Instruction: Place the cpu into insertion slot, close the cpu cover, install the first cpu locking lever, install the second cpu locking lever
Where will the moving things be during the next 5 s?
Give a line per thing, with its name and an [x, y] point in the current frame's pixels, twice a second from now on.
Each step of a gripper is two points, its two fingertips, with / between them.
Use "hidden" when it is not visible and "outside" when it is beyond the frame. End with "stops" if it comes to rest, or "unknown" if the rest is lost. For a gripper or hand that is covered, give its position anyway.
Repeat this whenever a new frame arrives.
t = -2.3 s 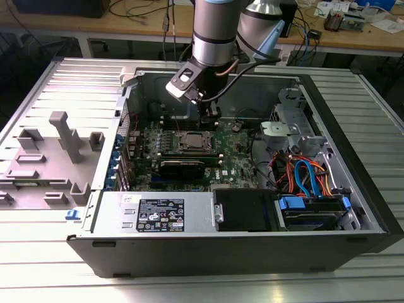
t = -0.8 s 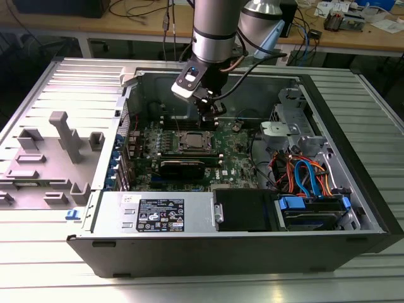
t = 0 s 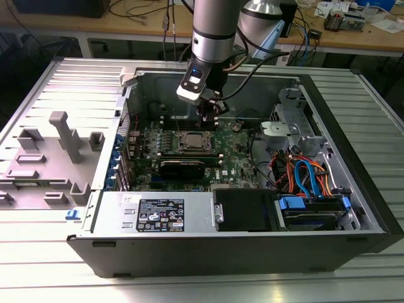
gripper: [203, 125]/[203, 125] [203, 126]/[202, 125] [203, 125]/[202, 125] [203, 125]/[202, 125] [202, 125]/[202, 125] [202, 125]/[202, 125] [202, 125]/[201, 125] [202, 126]/[201, 125] [199, 126]/[198, 125] [194, 125]/[193, 125] [189, 125]/[189, 125]

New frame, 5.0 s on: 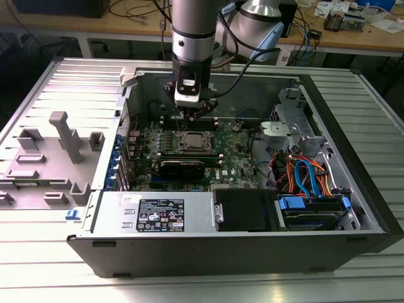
gripper: [189, 125]/[189, 125] [185, 125]/[185, 125] [183, 125]/[183, 125] [181, 125]/[181, 125] [182, 126]/[181, 126] [181, 126]/[181, 126] [178, 126]/[178, 126] stops

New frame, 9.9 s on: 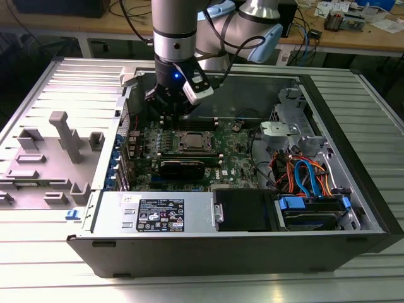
gripper: [175, 126]/[175, 126] [177, 126]/[177, 126] [178, 126]/[177, 126] [178, 126]/[178, 126] [178, 126]/[178, 126] [178, 126]/[178, 126] [171, 126]/[171, 126] [169, 124]/[169, 125] [169, 122]/[169, 122] stops

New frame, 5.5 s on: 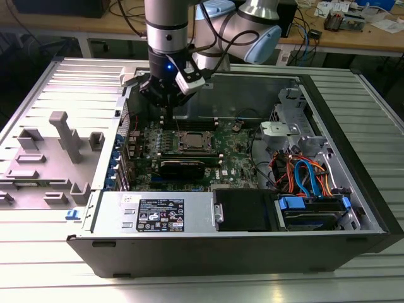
gripper: [170, 118]/[170, 118] [171, 118]/[171, 118] [173, 118]/[173, 118] [176, 118]/[176, 118] [176, 119]/[176, 119] [175, 121]/[175, 121] [173, 121]/[173, 121] [173, 119]/[173, 119] [174, 117]/[173, 117] [176, 117]/[175, 117] [179, 117]/[179, 117]

